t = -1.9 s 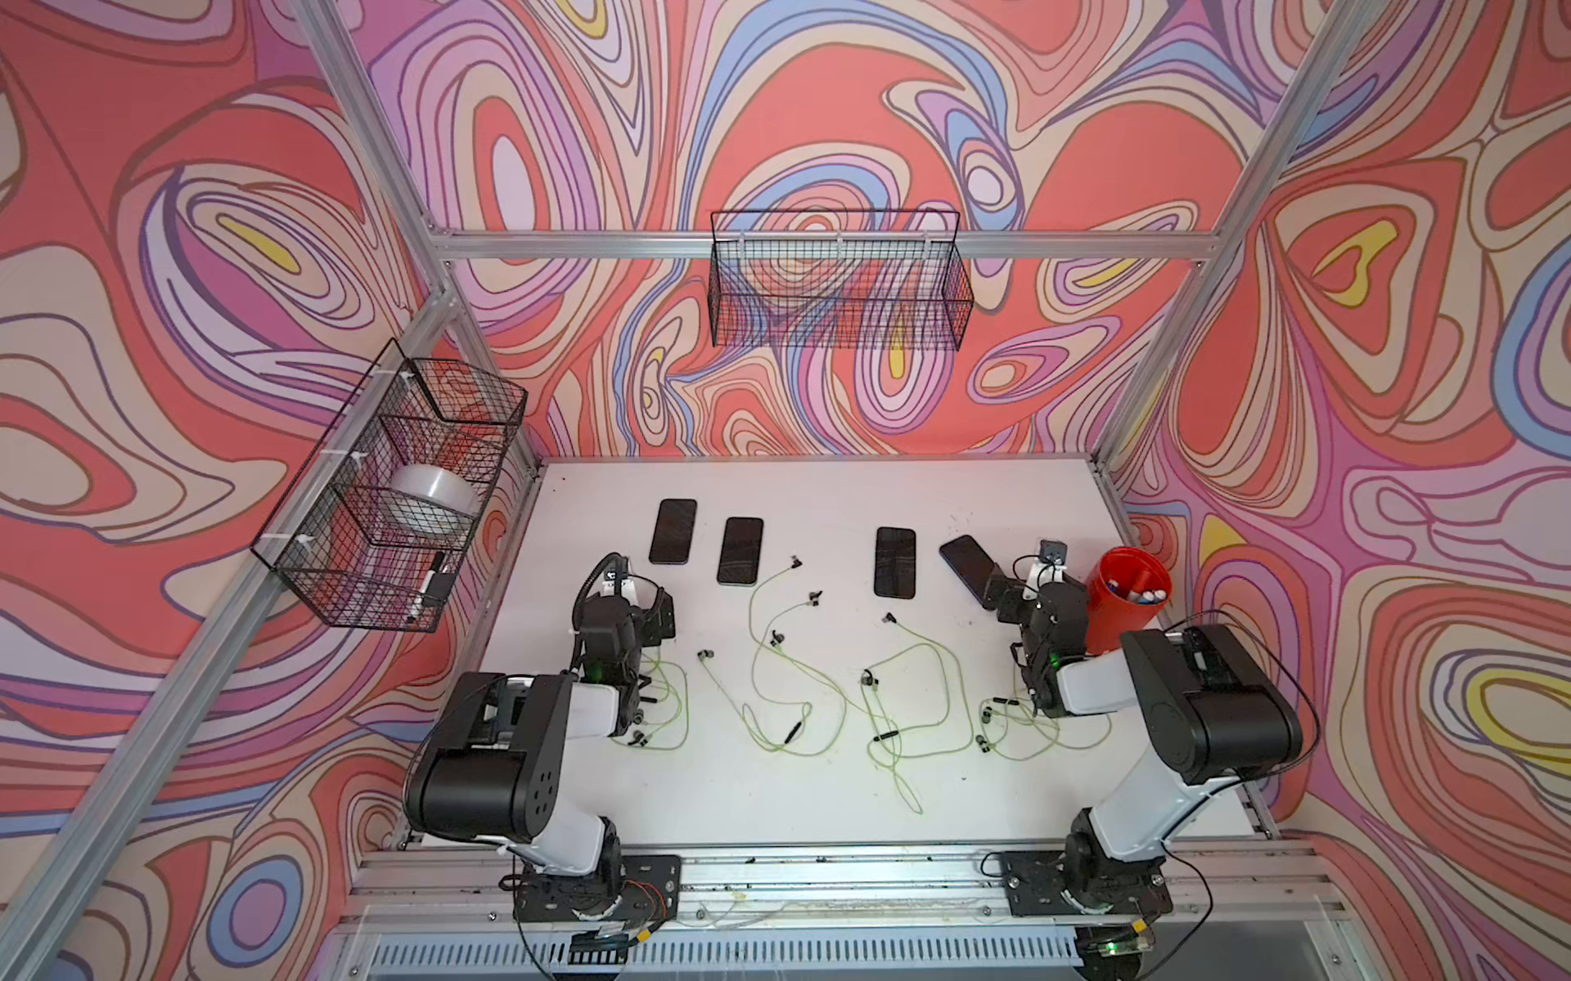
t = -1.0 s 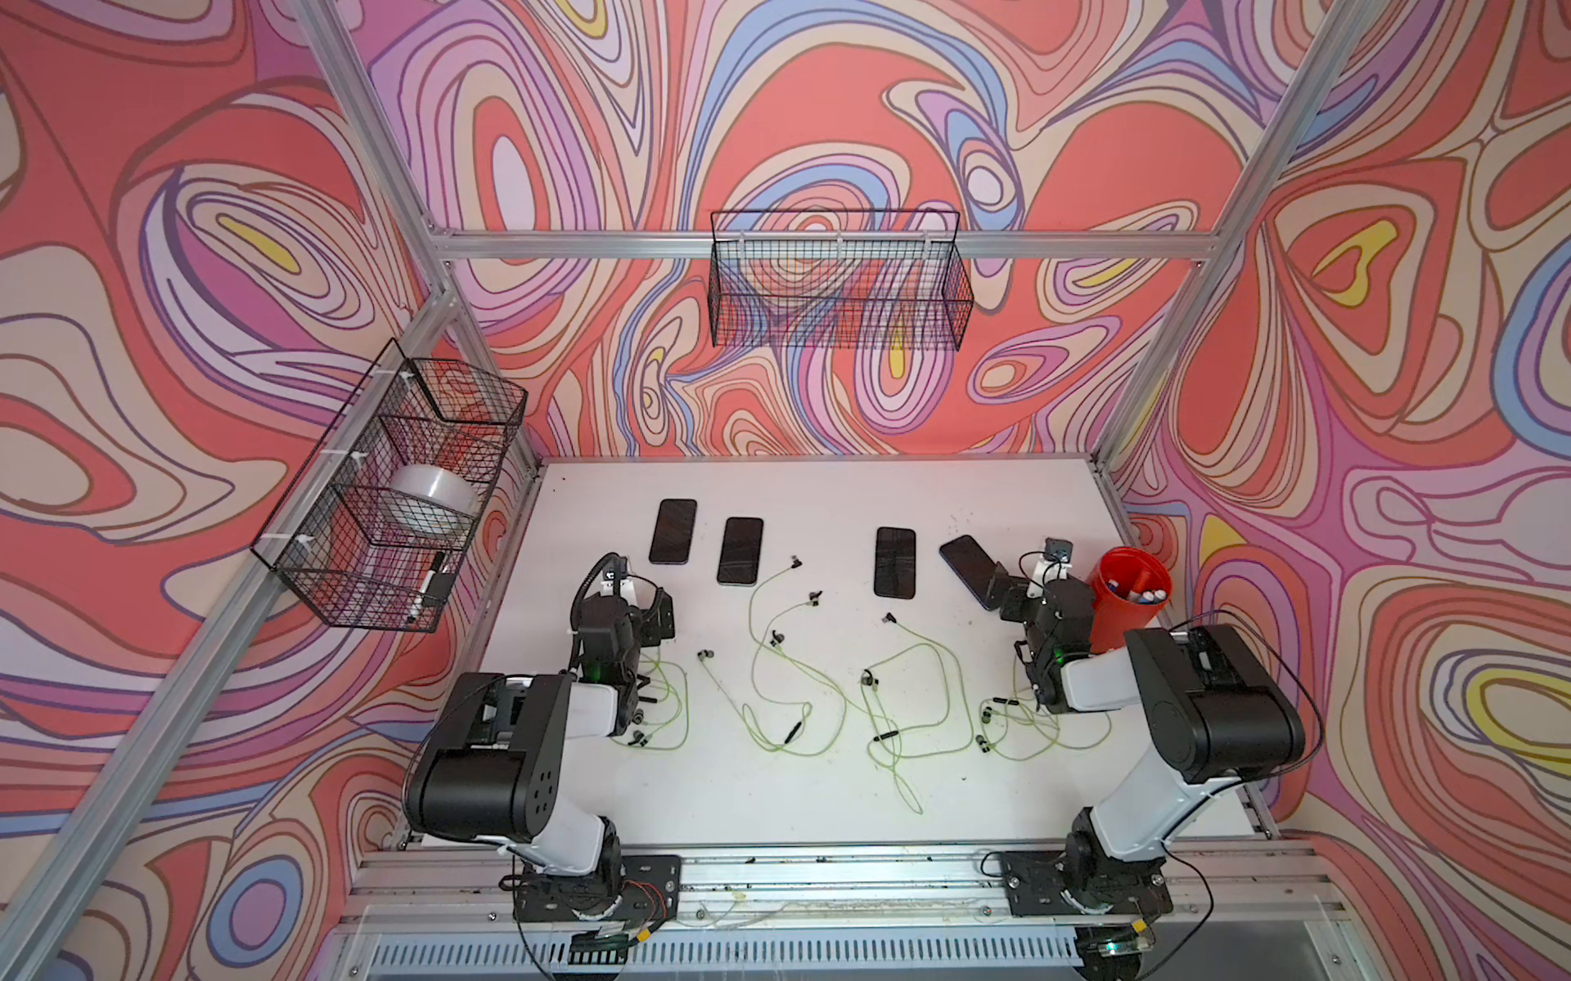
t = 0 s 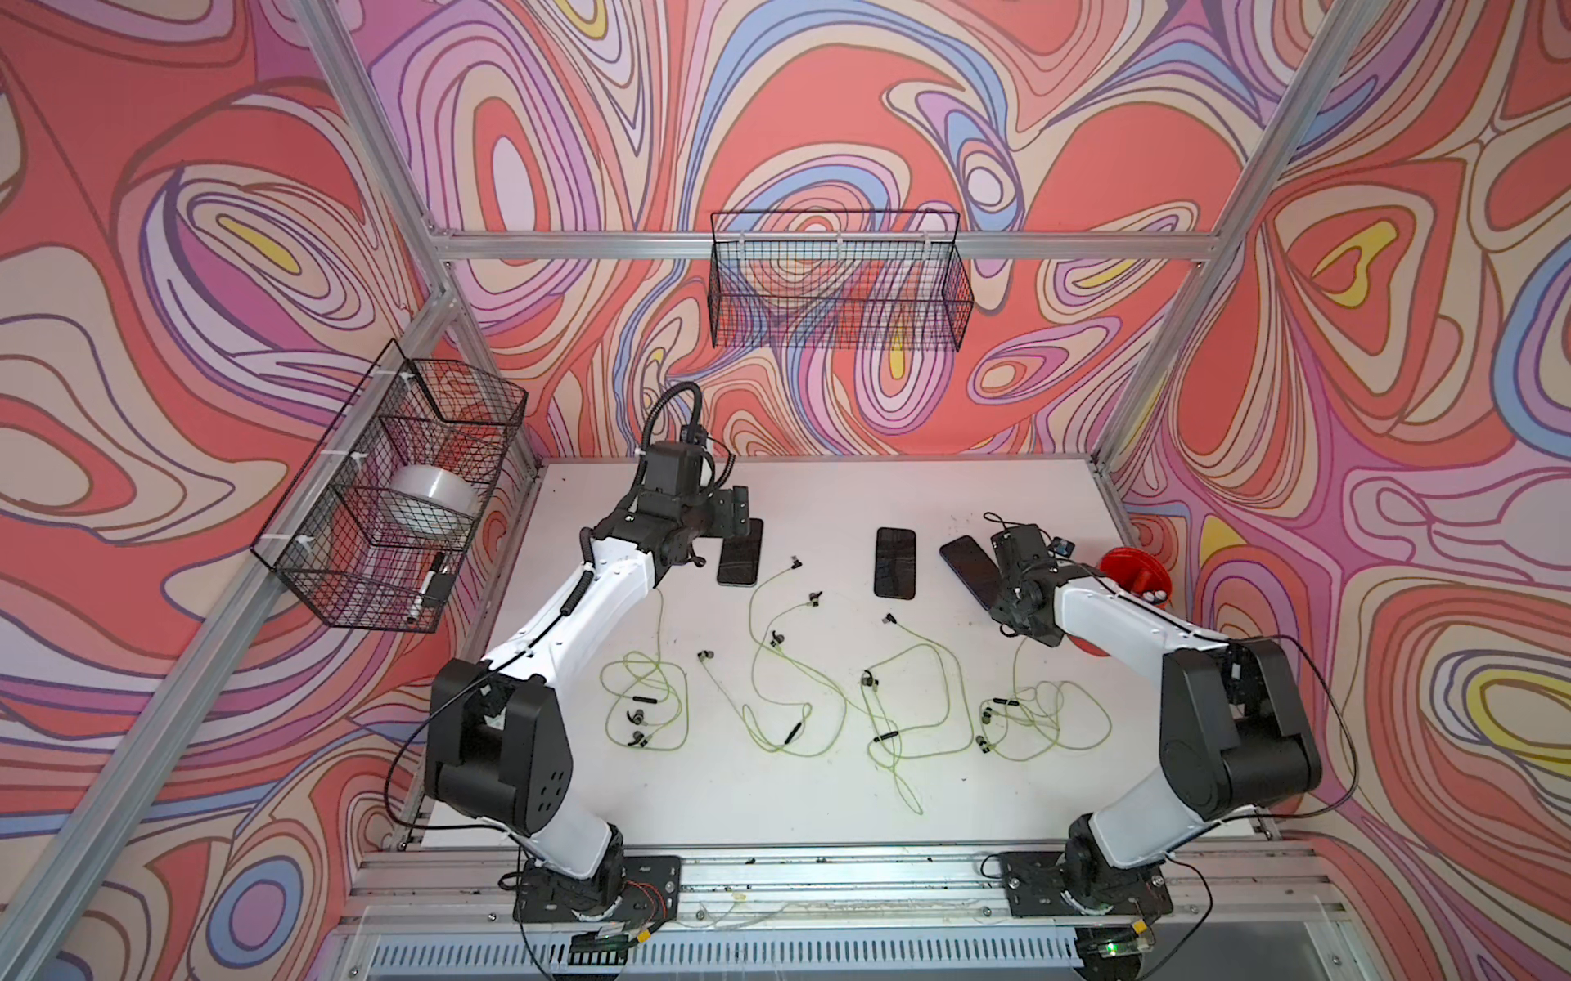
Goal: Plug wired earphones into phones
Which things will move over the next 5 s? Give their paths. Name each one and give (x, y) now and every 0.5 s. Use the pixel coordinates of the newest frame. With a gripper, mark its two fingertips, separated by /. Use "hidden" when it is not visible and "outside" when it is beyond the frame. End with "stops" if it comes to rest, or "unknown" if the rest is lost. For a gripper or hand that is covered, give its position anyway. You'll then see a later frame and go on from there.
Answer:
green wired earphones: (1041, 709) (1041, 709) (1041, 709) (1041, 709) (1041, 709) (1041, 709) (1041, 709) (1041, 709) (1041, 709) (1030, 705) (1005, 698)
robot's left gripper: (693, 497)/(746, 498) (714, 521)/(768, 529) (727, 525)/(780, 531) (794, 564)/(835, 554) (807, 569)/(848, 560) (807, 569)/(848, 560) (810, 575)/(850, 566) (811, 575)/(850, 566) (813, 578)/(851, 568) (862, 597)/(886, 582) (886, 600)/(901, 588)
robot's right gripper: (1015, 610)/(1046, 624) (1021, 630)/(1046, 642) (1029, 633)/(1029, 634) (1029, 626)/(1031, 627) (1024, 624)/(1036, 629) (1035, 626)/(1035, 626) (1035, 623)/(1044, 627) (1025, 623)/(1039, 629) (1036, 624)/(1036, 625) (982, 616)/(982, 616) (912, 620)/(912, 620)

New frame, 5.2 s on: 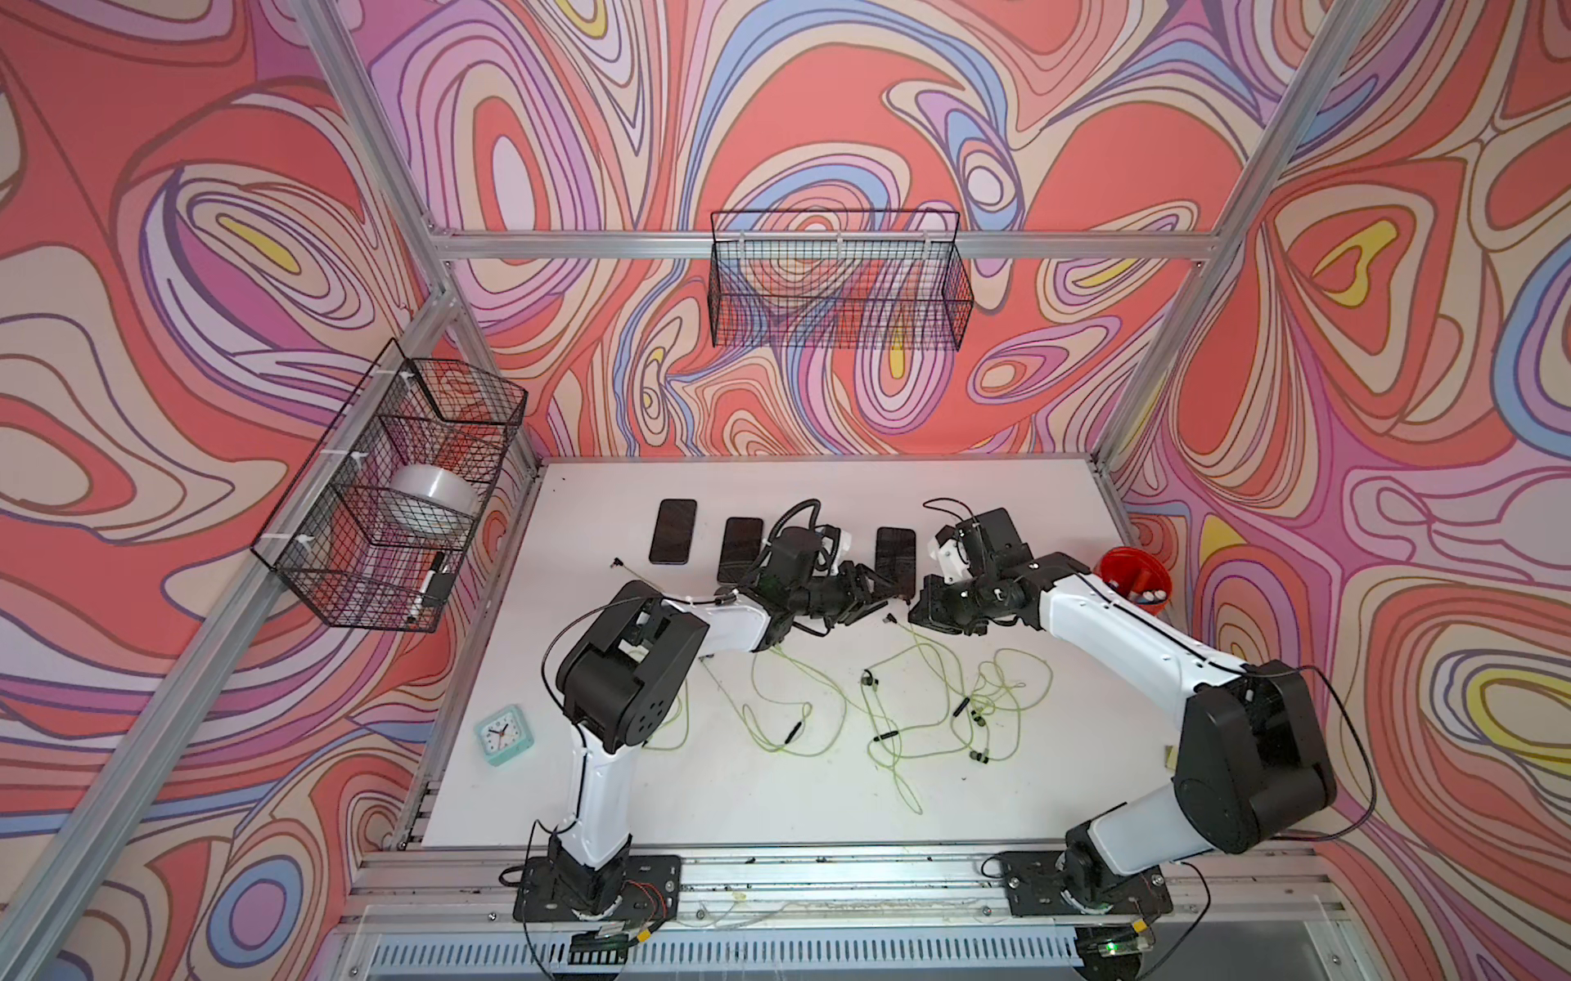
robot's left gripper: (888, 601)/(900, 590) (895, 599)/(901, 592) (899, 597)/(899, 597) (901, 599)/(902, 599) (922, 581)/(923, 580) (925, 580)/(925, 579) (930, 579)/(930, 578) (930, 580)/(930, 579) (915, 588)/(923, 577) (872, 553)/(922, 551) (865, 559)/(921, 565)
robot's right gripper: (910, 618)/(910, 618) (903, 619)/(904, 620) (902, 621)/(903, 621) (927, 597)/(942, 607) (936, 586)/(941, 595) (935, 580)/(937, 586) (934, 581)/(935, 585) (933, 583)/(934, 585) (953, 582)/(954, 583) (1004, 578)/(1006, 579) (1020, 569)/(1023, 570)

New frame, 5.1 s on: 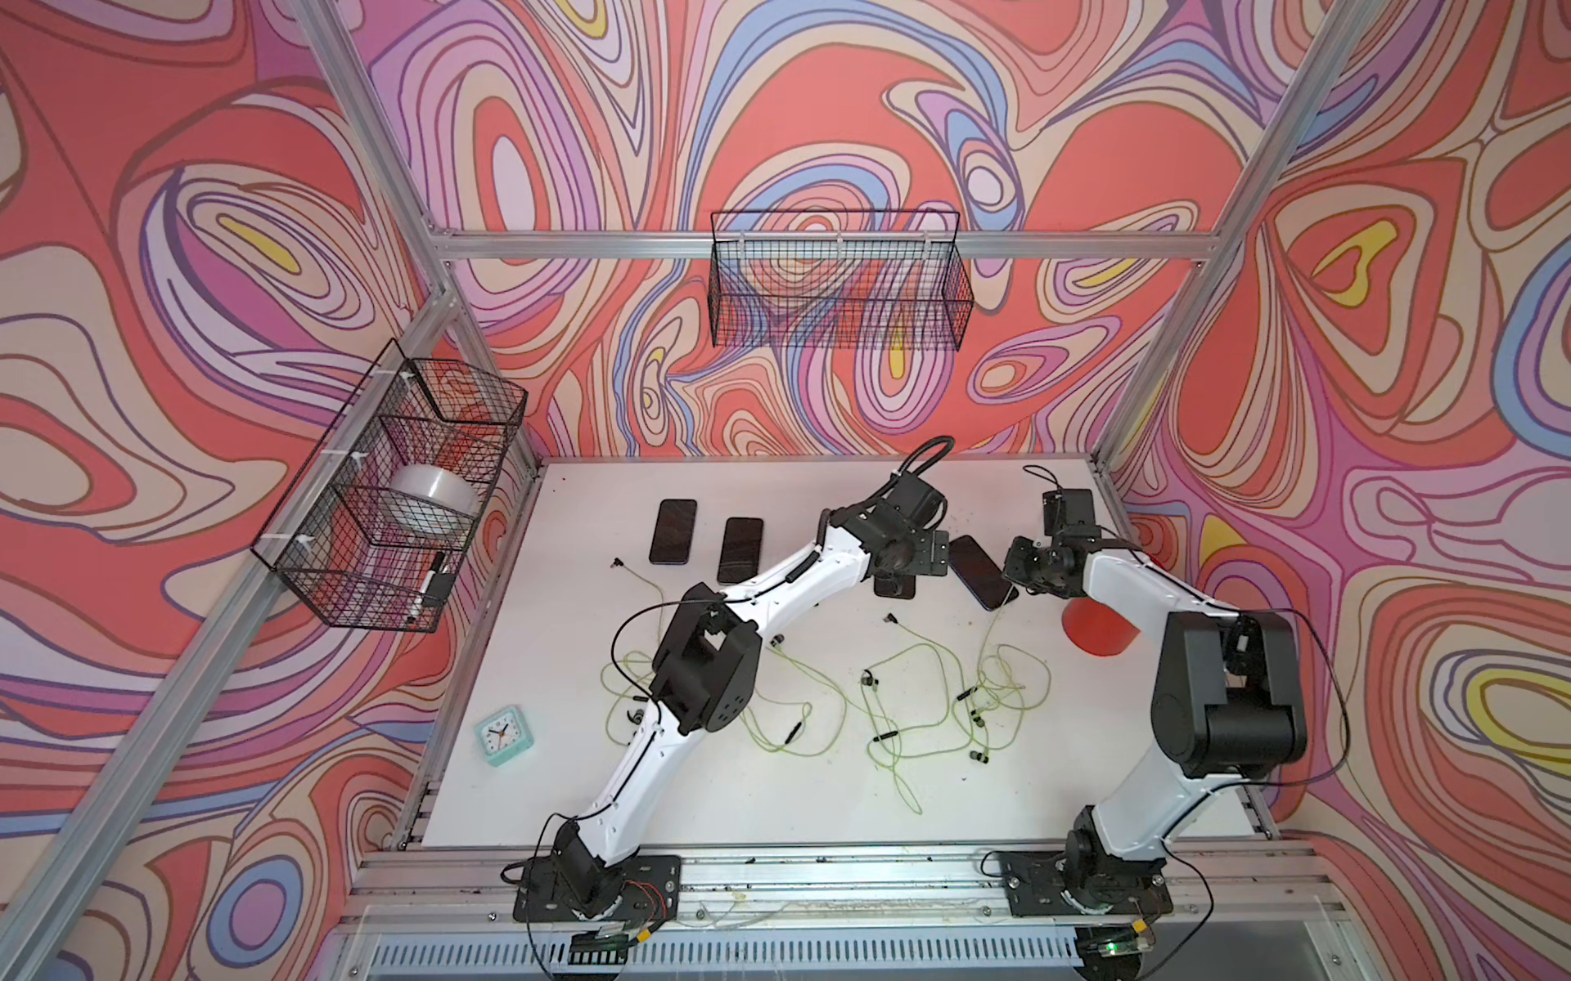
black phone with blue edge: (977, 571) (977, 575) (958, 580) (942, 586) (949, 597) (943, 600) (933, 606) (928, 612) (928, 628) (930, 626) (938, 620)
robot's left gripper: (880, 552)/(938, 556) (913, 556)/(966, 552) (916, 558)/(966, 559) (909, 576)/(953, 592) (920, 590)/(962, 611) (917, 593)/(953, 613) (899, 595)/(939, 626) (901, 594)/(937, 625) (903, 620)/(935, 654) (899, 615)/(941, 652) (910, 605)/(958, 633)
robot's right gripper: (1018, 570)/(1020, 571) (1015, 580)/(1018, 581) (981, 599)/(983, 600) (993, 608)/(995, 609) (1010, 621)/(1012, 622) (1015, 628)/(1017, 629) stops

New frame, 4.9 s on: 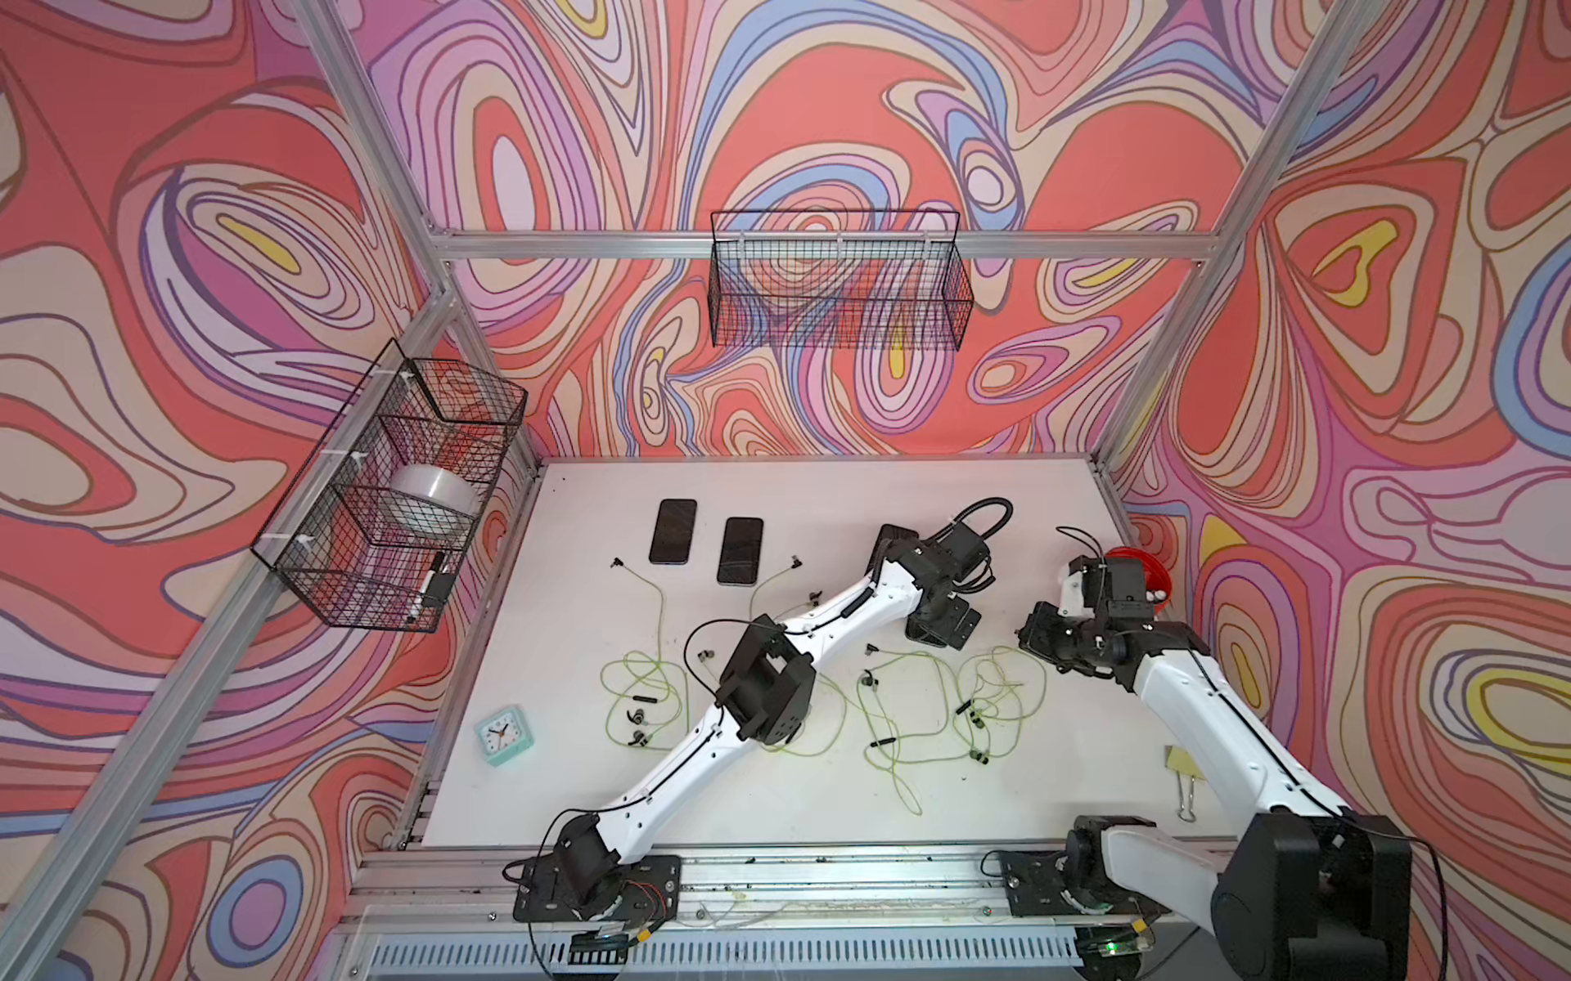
black phone with blue edge: (940, 620) (926, 623) (907, 636) (903, 638) (900, 635) (878, 618) (862, 607) (849, 599) (837, 591) stops
robot's left gripper: (910, 606)/(959, 635) (908, 609)/(943, 632) (880, 627)/(909, 657) (884, 611)/(923, 651) (885, 621)/(912, 649) (865, 611)/(899, 630) (848, 572)/(887, 565) (817, 597)/(841, 563) (825, 610)/(838, 570) stops
robot's right gripper: (1023, 635)/(1025, 636) (1025, 634)/(1028, 635) (1028, 636)/(1030, 637) (1029, 639)/(1031, 640) (1029, 640)/(1031, 641) (1009, 635)/(1011, 636) (951, 633)/(953, 634) (887, 619)/(889, 619) (878, 608)/(879, 607) stops

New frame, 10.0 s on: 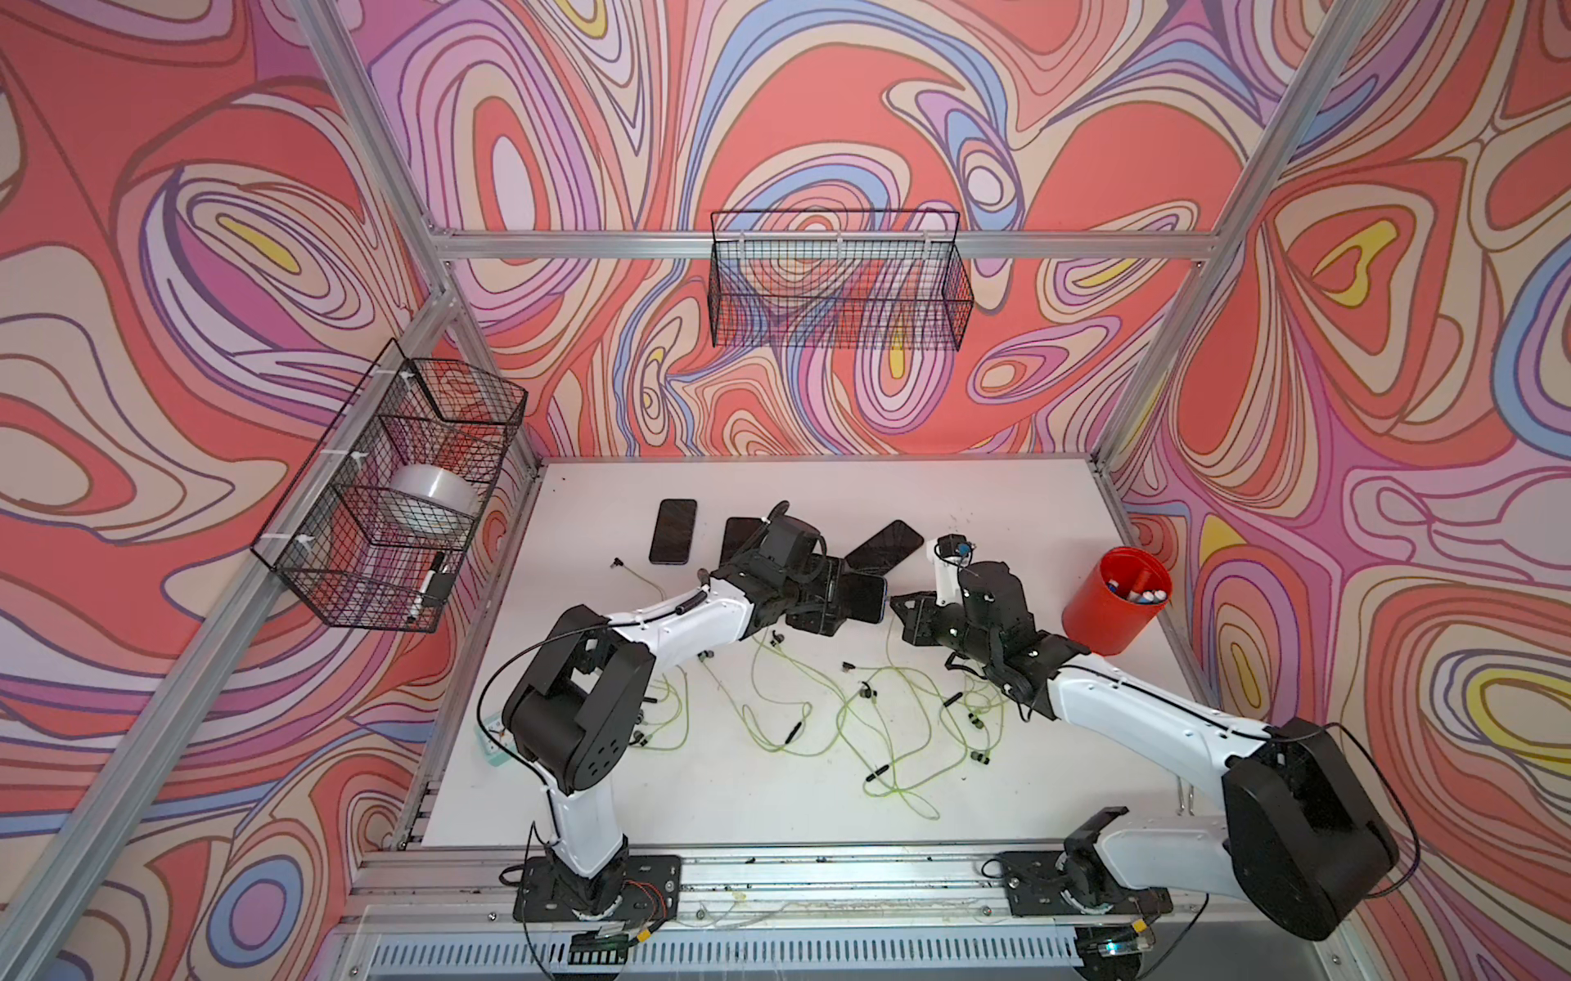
black phone with blue edge: (849, 594) (849, 594) (847, 591) (845, 587) (851, 585) (880, 576) (922, 578) (936, 608) stops
robot's left gripper: (844, 615)/(851, 574) (842, 614)/(849, 572) (842, 614)/(848, 573) (842, 610)/(847, 568) (846, 611)/(852, 569) (853, 580)/(873, 545) (915, 579)/(956, 574) (918, 603)/(958, 605) (917, 604)/(972, 603) (803, 533)/(850, 520) (769, 624)/(801, 612)
robot's right gripper: (893, 602)/(895, 602) (890, 604)/(892, 604) (890, 603)/(892, 603) (886, 596)/(888, 596) (894, 591)/(907, 592) (961, 568)/(988, 580) (983, 598)/(1007, 610) (989, 628)/(1012, 641) (991, 631)/(1020, 648) (887, 625)/(912, 630) (882, 625)/(904, 628)

